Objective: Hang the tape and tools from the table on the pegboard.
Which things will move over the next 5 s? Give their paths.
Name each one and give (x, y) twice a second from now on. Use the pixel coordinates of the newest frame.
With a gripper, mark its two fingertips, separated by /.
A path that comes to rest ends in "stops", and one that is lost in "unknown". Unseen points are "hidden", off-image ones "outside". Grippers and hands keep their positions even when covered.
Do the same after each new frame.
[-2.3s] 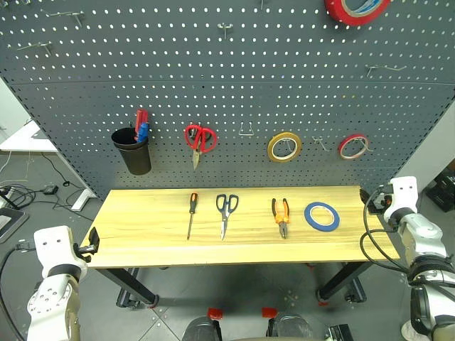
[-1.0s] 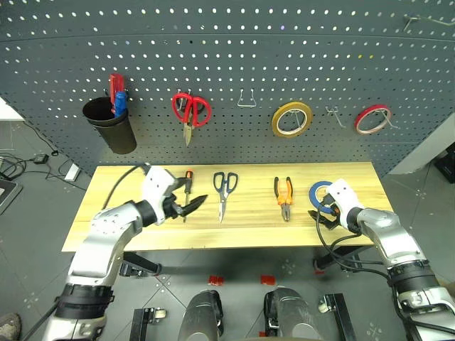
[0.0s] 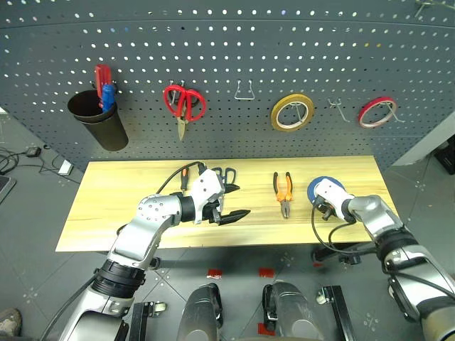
blue tape roll: (326, 193) (342, 162) (347, 120) (338, 116) (332, 119) (331, 117) (333, 117) stops
orange and black pliers: (283, 194) (283, 194) (280, 193) (278, 192) (278, 191) (279, 189) (279, 188) (278, 175) (249, 95) (227, 32) (227, 41)
black and orange screwdriver: (184, 189) (183, 189) (180, 190) (178, 190) (177, 189) stops
left gripper: (240, 187)/(251, 211) (241, 168)/(256, 190) (247, 150)/(264, 172) (223, 172)/(237, 194) (202, 192)/(214, 214) (200, 195)/(211, 218) (203, 195)/(215, 217) (189, 181)/(208, 199) (185, 156)/(207, 172) (183, 134)/(208, 148) (185, 130)/(210, 146)
right gripper: (318, 202)/(326, 197) (328, 179)/(332, 174) (330, 140)/(335, 136) (301, 166)/(316, 158) (275, 191)/(300, 182) (266, 190)/(291, 187) (275, 191)/(283, 190) (274, 183)/(282, 181) (245, 112)/(253, 110) (223, 58)/(230, 56) (226, 67)/(233, 65)

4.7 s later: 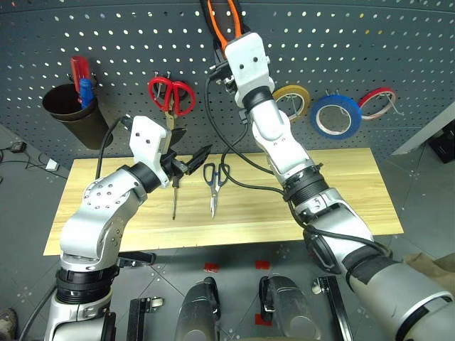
orange and black pliers: (228, 36) (232, 50) (246, 72) (250, 70) (247, 70) (250, 71) (240, 70) (242, 70) (240, 70) (238, 70) (243, 65)
blue-handled scissors: (215, 185) (217, 185) (219, 185) (222, 184) (220, 184) (221, 183) (213, 175) (188, 135) (177, 118) (174, 110) (177, 104)
left gripper: (187, 129)/(213, 145) (184, 134)/(209, 149) (182, 145)/(207, 158) (183, 174)/(213, 183) (200, 193)/(226, 196) (213, 193)/(218, 194) (205, 190)/(210, 191) (179, 158)/(186, 160) (167, 141)/(175, 143) (154, 175)/(184, 177) (145, 180)/(180, 181)
right gripper: (224, 63)/(231, 60) (227, 78)/(240, 74) (228, 105)/(259, 97) (227, 175)/(252, 156) (238, 220)/(257, 198) (237, 222)/(257, 200) (239, 198)/(262, 173) (224, 181)/(250, 147) (220, 169)/(247, 135) (214, 174)/(240, 144) (207, 186)/(230, 158)

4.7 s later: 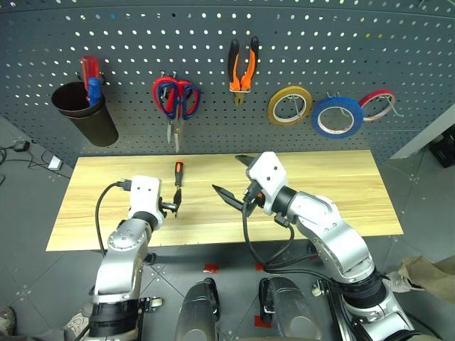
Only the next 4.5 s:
blue tape roll: (338, 117) (341, 112) (345, 107) (342, 105) (335, 113) (332, 117) (331, 120) (326, 125) (322, 131) (320, 135)
orange and black pliers: (242, 70) (243, 61) (244, 54) (240, 53) (242, 62) (242, 68) (242, 72) (242, 80) (241, 90) (240, 96)
blue-handled scissors: (178, 110) (176, 100) (172, 94) (168, 93) (175, 98) (176, 103) (175, 106) (180, 112) (183, 119) (184, 123)
black and orange screwdriver: (178, 184) (176, 180) (171, 176) (160, 181) (107, 94) (85, 79) (75, 88) (84, 92) (94, 101) (100, 107)
left gripper: (144, 186)/(180, 188) (147, 176)/(180, 176) (158, 170)/(174, 170) (158, 175)/(165, 177) (100, 106)/(110, 109) (59, 70)/(81, 74) (25, 47)/(61, 54) (36, 79)/(84, 84) (72, 141)/(114, 143) (94, 179)/(132, 178)
right gripper: (212, 185)/(235, 156) (203, 186)/(226, 159) (201, 187)/(224, 160) (203, 182)/(226, 150) (197, 167)/(222, 130) (188, 156)/(215, 118) (178, 145)/(209, 108) (204, 156)/(233, 127) (245, 172)/(272, 155) (270, 182)/(296, 173)

